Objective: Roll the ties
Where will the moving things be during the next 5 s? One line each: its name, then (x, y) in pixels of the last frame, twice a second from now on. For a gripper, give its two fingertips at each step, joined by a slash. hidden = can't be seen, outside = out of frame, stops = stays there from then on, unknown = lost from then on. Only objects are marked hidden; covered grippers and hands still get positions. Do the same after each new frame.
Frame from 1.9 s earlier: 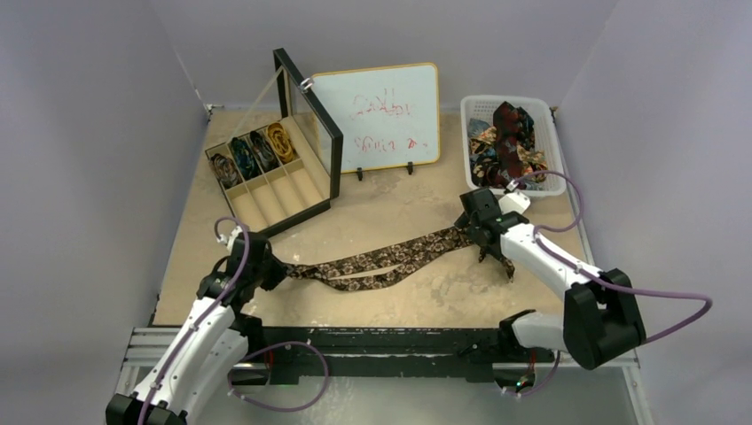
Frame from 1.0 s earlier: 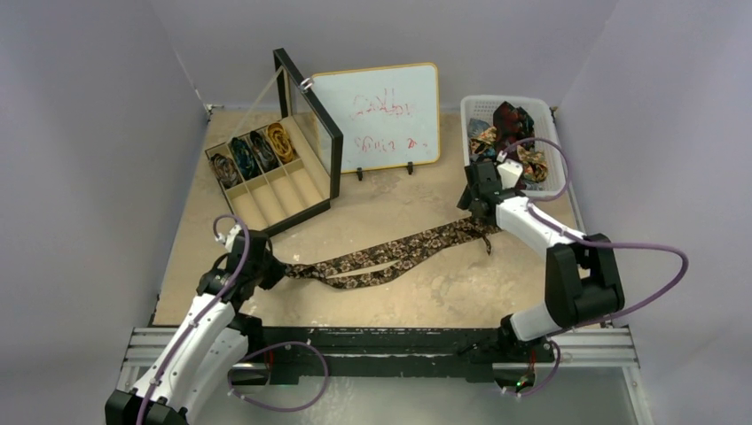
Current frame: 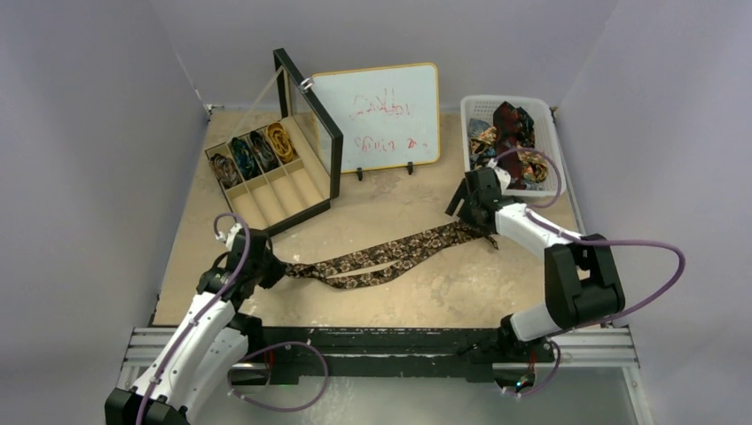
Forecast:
robot's left gripper: (287, 269)/(288, 267) (287, 269)/(288, 268) (287, 269)/(288, 267) (287, 268)/(288, 267) (286, 268)/(288, 267) (283, 271)/(285, 269) (275, 281)/(286, 266) stops
robot's right gripper: (452, 212)/(476, 223) (459, 219)/(477, 235) (470, 219)/(480, 232) (478, 225)/(480, 228) (490, 227)/(490, 227) (489, 220)/(489, 220) (472, 209)/(484, 219) (376, 237)/(392, 227) (330, 292)/(335, 272) (326, 279)/(327, 275) (325, 277)/(325, 273)

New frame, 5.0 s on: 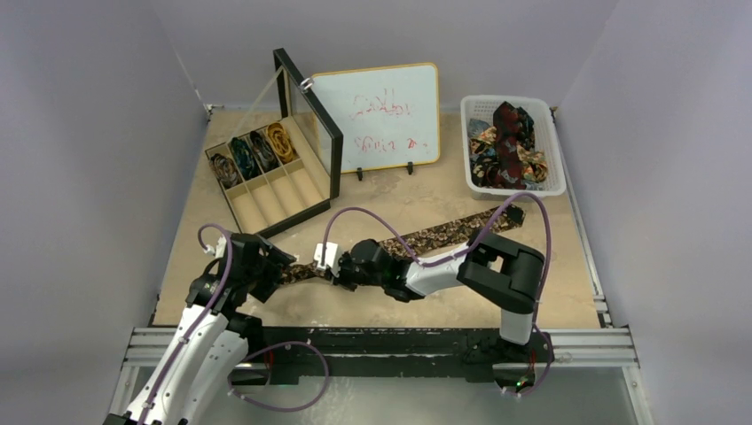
robot's right gripper: (324, 277)/(325, 273) (327, 270)/(327, 270) (331, 244)/(331, 244) (320, 251)/(320, 251) (317, 263)/(322, 251) (359, 235)/(373, 226) (358, 264)/(365, 260) (358, 272)/(361, 270) (358, 263)/(361, 261) (361, 242)/(369, 238) (390, 235)/(396, 235)

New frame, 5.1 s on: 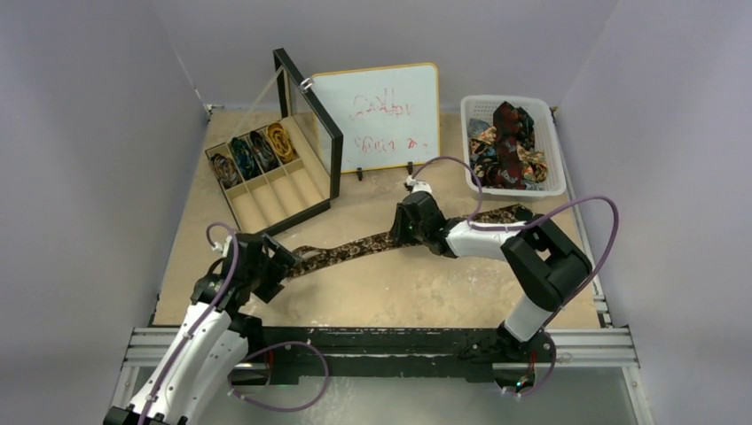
brown floral tie: (411, 236) (432, 238) (444, 239) stops
robot's left gripper: (283, 284)/(300, 259) (291, 276)/(311, 254) (299, 274)/(319, 255) (305, 274)/(324, 256) (305, 270)/(323, 254) (298, 270)/(315, 254) (291, 270)/(309, 253) (296, 274)/(311, 258) (304, 273)/(316, 261) (307, 280)/(319, 269) (311, 279)/(321, 271)
robot's right gripper: (393, 233)/(398, 233) (429, 233)/(436, 235) (367, 219)/(375, 218) (345, 242)/(349, 241) (340, 247)/(344, 246) (335, 238)/(341, 236) (320, 257)/(323, 256) (320, 267)/(323, 265) (320, 269)/(327, 263) (346, 247)/(366, 236) (356, 243)/(381, 227)

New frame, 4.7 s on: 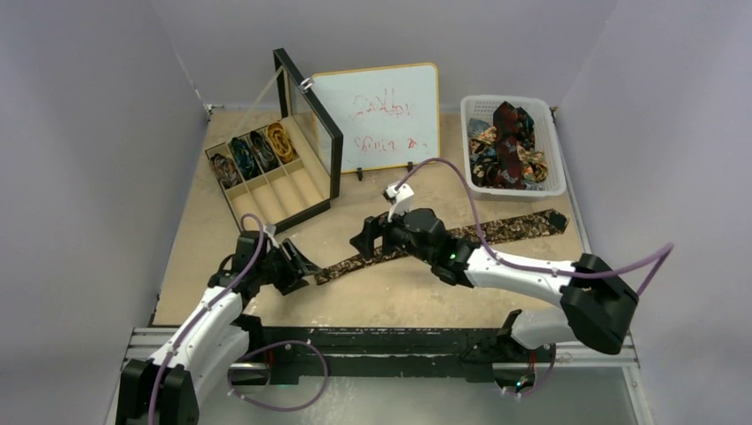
robot's right gripper: (351, 240)/(374, 227) (357, 257)/(377, 235) (342, 273)/(348, 242) (334, 283)/(332, 257) (332, 285)/(330, 262) (344, 282)/(347, 251) (342, 277)/(341, 252) (343, 275)/(341, 259) (342, 274)/(341, 261) (342, 274)/(342, 261) (340, 265)/(343, 246)

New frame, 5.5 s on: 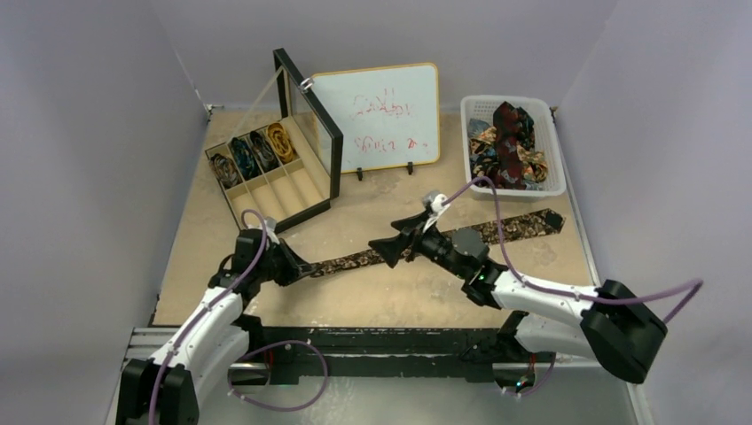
brown floral tie: (445, 239) (445, 239) (444, 239) (442, 240) (440, 240) (438, 241) (438, 241) (437, 241) (436, 241) (433, 241) (427, 242)
robot's left gripper: (313, 269)/(314, 268) (311, 267)/(312, 266) (310, 268)/(312, 267) (307, 270)/(315, 265) (308, 273)/(314, 268) (309, 271)/(310, 270) (305, 274)/(312, 268) (298, 275)/(313, 264) (305, 265)/(310, 261) (304, 257)/(305, 256) (300, 254)/(302, 253)
robot's right gripper: (369, 242)/(388, 224) (347, 256)/(350, 256) (332, 262)/(332, 262) (333, 263)/(333, 263) (331, 263)/(331, 263) (333, 262)/(333, 262) (337, 260)/(337, 260) (336, 257)/(336, 257) (335, 257)/(335, 257) (332, 256)/(332, 256) (331, 248)/(331, 248)

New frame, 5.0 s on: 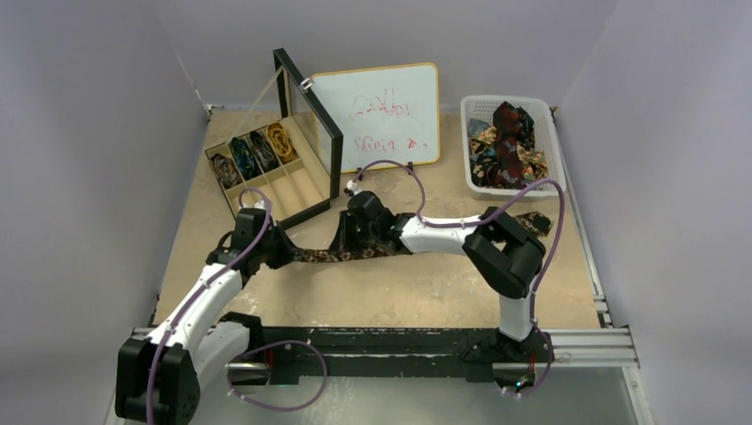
brown floral tie: (427, 242) (432, 241) (438, 241) (440, 240) (442, 239) (442, 239) (442, 239) (442, 239) (441, 239) (429, 244) (426, 246)
robot's left gripper: (300, 254)/(302, 253) (301, 255)/(303, 254) (323, 245)/(325, 244) (334, 246)/(336, 245) (354, 248)/(356, 247) (350, 243)/(366, 238) (314, 243)/(332, 233) (305, 257)/(323, 245) (307, 260)/(324, 248) (308, 268)/(324, 254) (302, 269)/(318, 254)
robot's right gripper: (331, 249)/(331, 249) (333, 255)/(333, 255) (328, 254)/(328, 254) (359, 226)/(359, 226) (386, 227)/(386, 227) (377, 225)/(389, 226) (362, 241)/(378, 218) (347, 265)/(348, 236) (344, 261)/(343, 248) (334, 273)/(333, 265) (330, 278)/(333, 247)

